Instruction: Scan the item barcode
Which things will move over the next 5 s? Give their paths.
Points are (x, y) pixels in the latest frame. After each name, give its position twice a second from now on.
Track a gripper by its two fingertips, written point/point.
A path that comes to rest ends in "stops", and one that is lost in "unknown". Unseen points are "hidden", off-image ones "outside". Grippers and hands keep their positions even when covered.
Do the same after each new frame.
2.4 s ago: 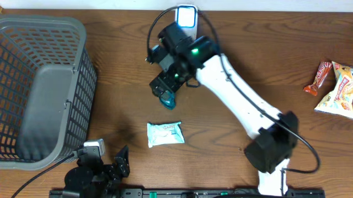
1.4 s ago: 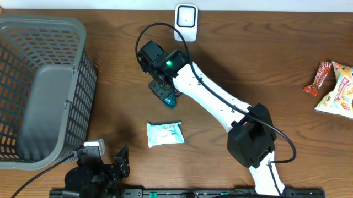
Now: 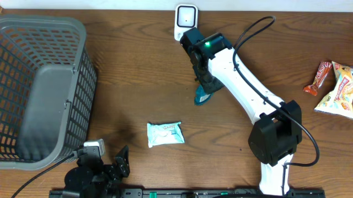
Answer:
blue mouthwash bottle: (204, 92) (204, 92) (204, 92) (204, 92) (204, 92) (204, 92) (204, 92) (202, 89) (196, 83) stops
robot's right gripper: (208, 80)/(213, 90) (201, 76)/(210, 100) (205, 59)/(235, 71) (212, 92)/(222, 66) (219, 92)/(218, 63) (212, 93)/(209, 68) (205, 97)/(200, 73) (204, 93)/(202, 82) (195, 85)/(199, 78) (186, 86)/(204, 67) (191, 74)/(218, 59)

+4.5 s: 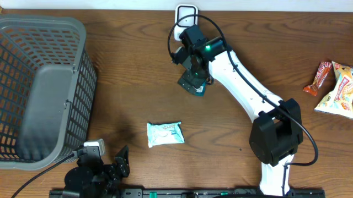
blue mouthwash bottle: (196, 83) (196, 83) (196, 83) (196, 83) (196, 83) (195, 92) (192, 103) (188, 113) (195, 95) (206, 73) hidden
robot's right gripper: (186, 87)/(203, 68) (190, 75)/(216, 60) (196, 87)/(221, 75) (187, 83)/(209, 67) (186, 77)/(196, 70) (190, 82)/(196, 78) (186, 98)/(188, 93) (185, 106)/(184, 101) (186, 87)/(191, 81) (195, 59)/(201, 55) (191, 13)/(197, 9)

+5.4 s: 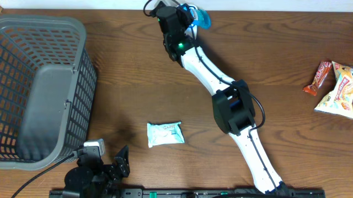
blue mouthwash bottle: (196, 16) (214, 27) (275, 44) hidden (334, 71) hidden (334, 71) stops
pale green wipes packet: (165, 134) (165, 134) (165, 134) (165, 134) (165, 134) (165, 134) (165, 134) (165, 134) (165, 134) (166, 134) (176, 127)
red candy bar: (319, 78) (319, 78) (319, 78) (321, 82) hidden hidden (334, 96) stops
yellow and white snack bag: (339, 92) (339, 92) (339, 92) (339, 96) (340, 108) hidden (340, 108) stops
robot's right gripper: (182, 11)/(186, 6) (193, 18)/(197, 13) (275, 29)/(282, 25) (322, 54)/(336, 52) (315, 16)/(347, 19) (260, 14)/(294, 15) (169, 99)/(190, 85) (168, 131)/(189, 125) (167, 141)/(184, 134) (168, 137)/(177, 133) (187, 128)/(187, 128)

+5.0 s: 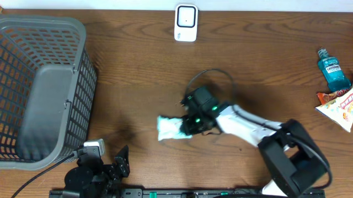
pale green wipes packet: (174, 128) (200, 112) hidden (204, 111) (211, 109) (196, 111) (183, 116) (175, 121) (176, 118) (186, 91) (190, 56)
robot's right gripper: (183, 130)/(183, 130) (204, 114)/(215, 117) (189, 111)/(214, 101) (190, 121)/(205, 106) (210, 114)/(210, 114) (192, 109)/(192, 109) (184, 118)/(184, 118) (178, 123)/(178, 123) (176, 126)/(176, 126) (190, 85)/(190, 85) (201, 46)/(201, 46)

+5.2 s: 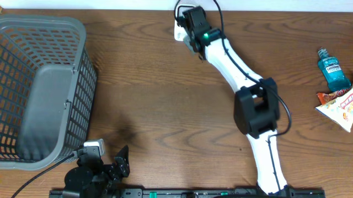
pale green wipes packet: (191, 42) hidden hidden hidden (309, 73) (309, 78) stops
robot's right gripper: (198, 31)/(198, 31) (193, 28)/(193, 28) (208, 37)/(208, 37) (279, 49)/(279, 49) (320, 71)/(329, 72) (316, 23)/(349, 33) (316, 23)/outside (325, 109)/outside (319, 146)/outside (304, 136)/(348, 142) (279, 107)/(315, 111)

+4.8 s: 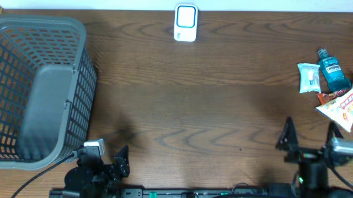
robot's left gripper: (102, 147)/(127, 146) (102, 147)/(127, 146) (102, 147)/(127, 146) (102, 147)/(127, 146) (102, 147)/(127, 146) (97, 114)/(126, 119) (108, 108)/(134, 113) (105, 111)/(130, 115) stops
robot's right gripper: (288, 115)/(327, 119) (269, 107)/(301, 110) (262, 110)/(292, 114) stops

